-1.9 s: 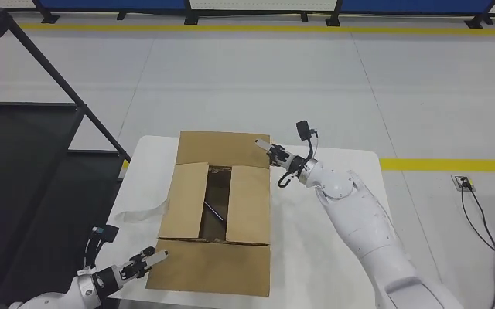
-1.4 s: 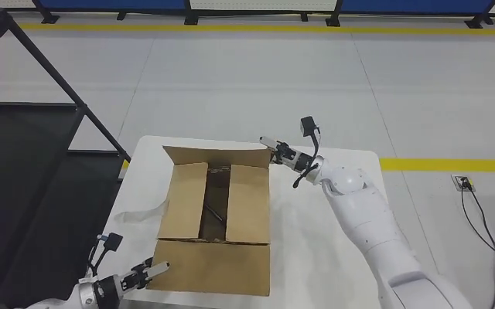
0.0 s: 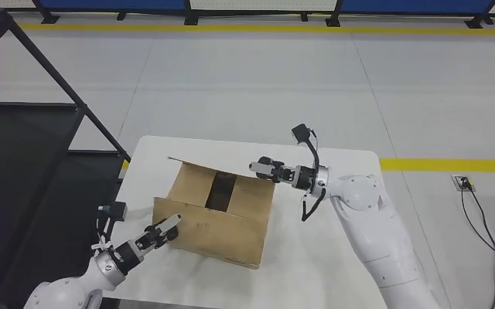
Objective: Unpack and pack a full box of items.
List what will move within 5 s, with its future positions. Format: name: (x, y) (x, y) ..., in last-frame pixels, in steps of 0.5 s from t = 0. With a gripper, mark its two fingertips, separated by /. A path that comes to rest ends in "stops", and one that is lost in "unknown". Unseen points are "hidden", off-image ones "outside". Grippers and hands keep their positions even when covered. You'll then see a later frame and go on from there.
cardboard box: (217, 213) (216, 216) (216, 216) (216, 216) (221, 214) (227, 213) (234, 210) stops
strip of clear tape: (139, 214) (139, 214) (139, 214) (139, 214) (143, 214) (148, 214) (155, 215) (155, 215) (156, 213) (159, 211) (164, 205)
robot's left gripper: (173, 225)/(179, 216) (188, 225)/(203, 222) (191, 220)/(211, 222) (155, 212)/(170, 205) (143, 232)/(159, 224) (160, 232)/(178, 227) (165, 229)/(184, 224) (166, 230)/(173, 209) (173, 220)/(171, 191) (169, 207)/(154, 178) (150, 189)/(136, 167)
robot's right gripper: (251, 166)/(258, 166) (243, 179)/(254, 190) (244, 192)/(253, 209) (247, 198)/(255, 215) (246, 196)/(254, 211) (250, 196)/(258, 211) (256, 189)/(264, 205) (259, 183)/(267, 200) stops

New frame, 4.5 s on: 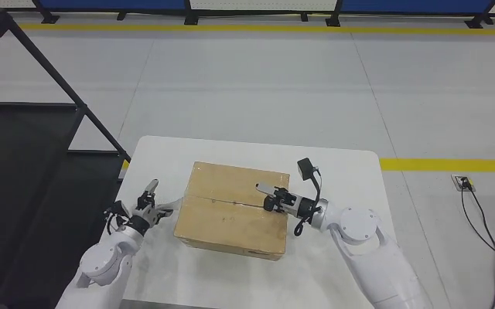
cardboard box: (234, 210) (234, 210) (234, 210) (234, 210) (234, 210) (234, 210) (235, 210) (237, 211) (239, 212) (242, 211) (245, 211)
strip of clear tape: (159, 211) (164, 205) (169, 198) (175, 192) (183, 186) (193, 189) (203, 195) (210, 198) (212, 199) (216, 199) (221, 199)
robot's left gripper: (169, 207)/(154, 178) (150, 189)/(136, 167) (151, 181)/(148, 164) (168, 177)/(179, 169) (190, 179)/(212, 179) (206, 183)/(233, 189) (218, 188)/(248, 198) (225, 189)/(257, 200) (225, 187)/(257, 197) (230, 186)/(264, 201) (237, 185)/(273, 203)
robot's right gripper: (257, 184)/(267, 201) (259, 185)/(267, 201) (258, 186)/(267, 202) (259, 187)/(267, 203) (260, 188)/(268, 205) (261, 190)/(268, 206) (263, 191)/(269, 207) (267, 191)/(271, 206) (289, 192)/(284, 200) (296, 194)/(291, 203) (295, 197)/(290, 207)

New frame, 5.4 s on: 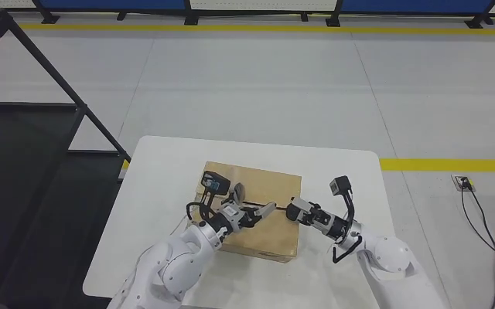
robot's left gripper: (241, 186)/(277, 206) (249, 189)/(286, 212) (256, 190)/(293, 215) (265, 189)/(303, 216) (260, 177)/(298, 205) (172, 153)/(178, 166) (123, 169)/(125, 169) (114, 181)/(112, 181) (126, 178)/(126, 178) (133, 179)/(137, 178) (149, 184)/(159, 180)
robot's right gripper: (294, 198)/(289, 207) (302, 202)/(294, 208) (312, 204)/(301, 209) (328, 205)/(314, 209) (327, 201)/(314, 204) (315, 195)/(305, 197) (261, 196)/(266, 192) (221, 197)/(251, 189) (241, 196)/(272, 192) (263, 195)/(280, 203) (266, 193)/(279, 207)

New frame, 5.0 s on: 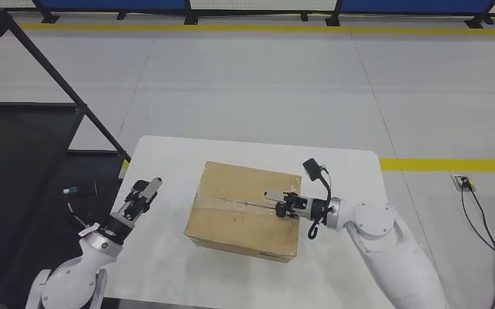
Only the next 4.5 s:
robot's left gripper: (149, 184)/(159, 180) (182, 187)/(186, 177) (191, 187)/(195, 174) (207, 192)/(209, 173) (204, 192)/(205, 172) (200, 189)/(196, 169) (177, 184)/(164, 164) stops
robot's right gripper: (266, 193)/(279, 207) (265, 198)/(278, 210) (267, 199)/(280, 211) (263, 198)/(277, 209) (247, 198)/(261, 206) (224, 205)/(224, 205) (213, 200)/(213, 200) (221, 203)/(222, 203) (243, 205)/(243, 206) (265, 206)/(265, 206)

